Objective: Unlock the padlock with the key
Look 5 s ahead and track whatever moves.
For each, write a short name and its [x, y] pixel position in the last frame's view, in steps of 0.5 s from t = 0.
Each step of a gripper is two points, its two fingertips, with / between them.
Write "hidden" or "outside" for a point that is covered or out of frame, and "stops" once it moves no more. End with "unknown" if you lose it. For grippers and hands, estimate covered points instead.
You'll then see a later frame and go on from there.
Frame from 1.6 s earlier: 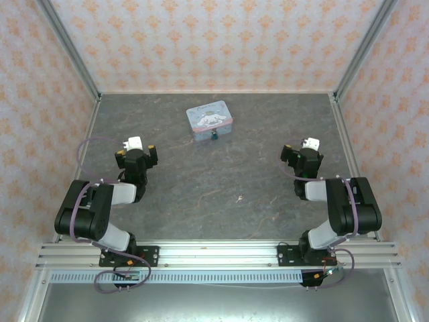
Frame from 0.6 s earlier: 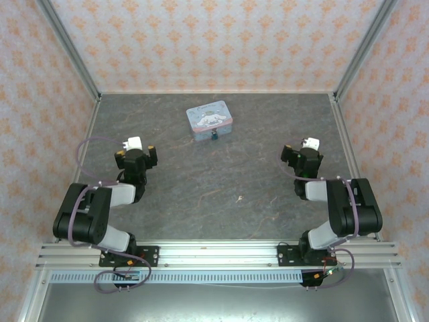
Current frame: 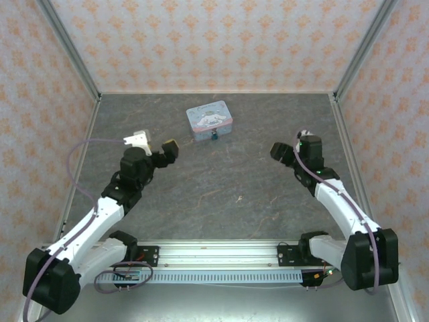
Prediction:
small silver key: [239, 199] [239, 199] [239, 199] [239, 199] [239, 199] [229, 181] [222, 149] [222, 139] [222, 140] [220, 141] [218, 143]
robot's left gripper: [149, 145]/[171, 141] [182, 172]/[202, 168] [187, 171]/[207, 168] [183, 170]/[203, 166] [179, 170]/[200, 166] [179, 169]/[198, 163] [192, 153]/[202, 145] [212, 144]/[218, 137] [213, 139]/[218, 134] [216, 138]/[220, 134] [216, 137]/[216, 137]
robot's right gripper: [276, 147]/[292, 154] [247, 191]/[259, 194] [241, 194]/[250, 196] [239, 196]/[245, 197] [242, 197]/[242, 197] [232, 185]/[232, 185] [227, 145]/[227, 145] [227, 139]/[227, 139] [226, 140]/[226, 140] [222, 144]/[222, 144] [222, 144]/[222, 144]

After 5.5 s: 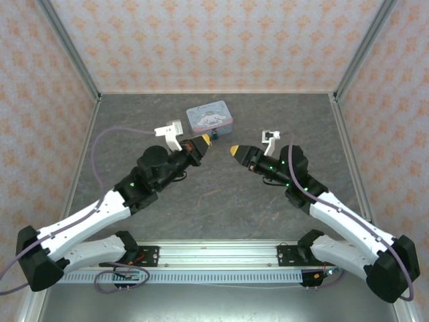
small silver key: [210, 143] hidden hidden hidden hidden [234, 155] [240, 156] [244, 159] [250, 160] [259, 159] [268, 159]
light blue tin box: [210, 121] [210, 121] [210, 121] [210, 121] [210, 121] [210, 121] [210, 121] [210, 121] [213, 126] [222, 140] [230, 153]
robot's left gripper: [207, 136]/[207, 136] [212, 142]/[212, 142] [218, 146]/[218, 146] [219, 146]/[219, 146] [213, 140]/[219, 144] [185, 124]/[202, 123] [210, 120]/[225, 120] [228, 115]/[242, 118] [227, 123]/[240, 126] [225, 148]/[238, 154] [230, 170]/[243, 177]
robot's right gripper: [232, 149]/[237, 152] [227, 162]/[230, 157] [217, 160]/[218, 155] [216, 156]/[216, 155] [216, 156]/[216, 156] [228, 159]/[228, 159] [246, 159]/[246, 159] [247, 163]/[247, 163] [251, 166]/[251, 166] [264, 164]/[264, 164] [274, 163]/[274, 163]

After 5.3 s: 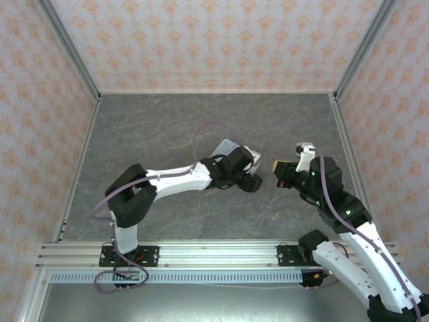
small silver key: [273, 159] [271, 158] [258, 156] [240, 154] [239, 154] [239, 154] [239, 154] [240, 154] [240, 154] [241, 154] [243, 158]
robot's left gripper: [246, 174]/[258, 182] [251, 168]/[265, 177] [216, 158]/[234, 166] [212, 176]/[229, 180] [218, 178]/[233, 181] [228, 176]/[241, 179] [231, 176]/[242, 179] [232, 177]/[239, 178] [233, 177]/[238, 178] [235, 175]/[241, 175] [236, 174]/[240, 174]
robot's right gripper: [276, 162]/[276, 162] [277, 163]/[277, 163] [258, 162]/[258, 162] [242, 159]/[242, 159] [241, 159]/[241, 159] [241, 159]/[241, 159] [242, 159]/[242, 159] stops

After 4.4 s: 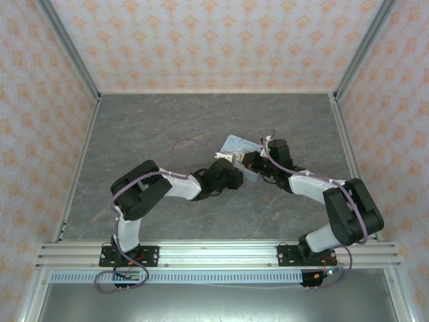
small silver key: [241, 154] [241, 155] [251, 168] [258, 180] [253, 183] [250, 180] [248, 179] [247, 177] [245, 175] [242, 171] [240, 170]
robot's left gripper: [235, 175]/[241, 176] [236, 174]/[240, 174] [232, 176]/[236, 176] [241, 174]/[244, 173] [243, 174]/[246, 173] [242, 173]/[245, 172] [242, 174]/[245, 172] [241, 173]/[244, 171] [241, 171]/[243, 170] [238, 167]/[240, 166] [235, 167]/[238, 165]
robot's right gripper: [242, 159]/[242, 159] [243, 160]/[243, 160] [257, 161]/[257, 161] [260, 185]/[260, 185] [256, 187]/[256, 187] [252, 183]/[252, 183] [250, 181]/[250, 181] [249, 181]/[249, 181] [248, 178]/[248, 178] [244, 174]/[244, 174] [243, 172]/[243, 172]

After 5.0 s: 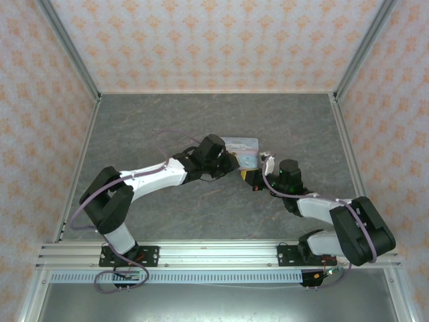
small silver key: [240, 170] [238, 168] [237, 168] [234, 168] [234, 168] [235, 167] [235, 170] [236, 173] stops
robot's left gripper: [235, 167]/[238, 165] [233, 166]/[235, 165] [231, 166]/[234, 165] [229, 167]/[232, 165] [230, 167]/[232, 165] [232, 166]/[234, 164] [232, 167]/[234, 165] [232, 174]/[236, 172] [227, 180]/[237, 173] [223, 178]/[231, 170] [227, 177]/[231, 171]
robot's right gripper: [243, 172]/[243, 172] [241, 170]/[241, 170] [239, 170]/[239, 170] [236, 171]/[236, 171] [235, 170]/[235, 170] [236, 168]/[236, 168] [236, 168]/[236, 168] [238, 177]/[238, 177] stops

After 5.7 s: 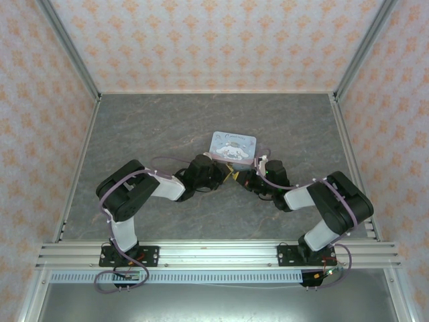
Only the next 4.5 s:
small silver key: [233, 174] hidden hidden hidden hidden hidden hidden [223, 177] stops
small teal padlock: [231, 171] [228, 171] [225, 171] [222, 172] [221, 172] hidden hidden [221, 173] stops
robot's left gripper: [230, 172]/[231, 171] [229, 173]/[229, 172] [222, 171]/[223, 171] [221, 174]/[222, 173] [221, 174]/[222, 174] [221, 173]/[221, 173] [220, 174]/[221, 173] [215, 176]/[220, 170] [193, 166]/[207, 153] [188, 156]/[206, 145]
robot's right gripper: [234, 177]/[235, 177] [238, 171]/[245, 172] [232, 179]/[240, 171] [230, 187]/[235, 178] [226, 180]/[230, 174] [226, 177]/[226, 177] [225, 177]/[225, 177] [225, 177]/[225, 177] [224, 178]/[224, 178] [220, 183]/[220, 183]

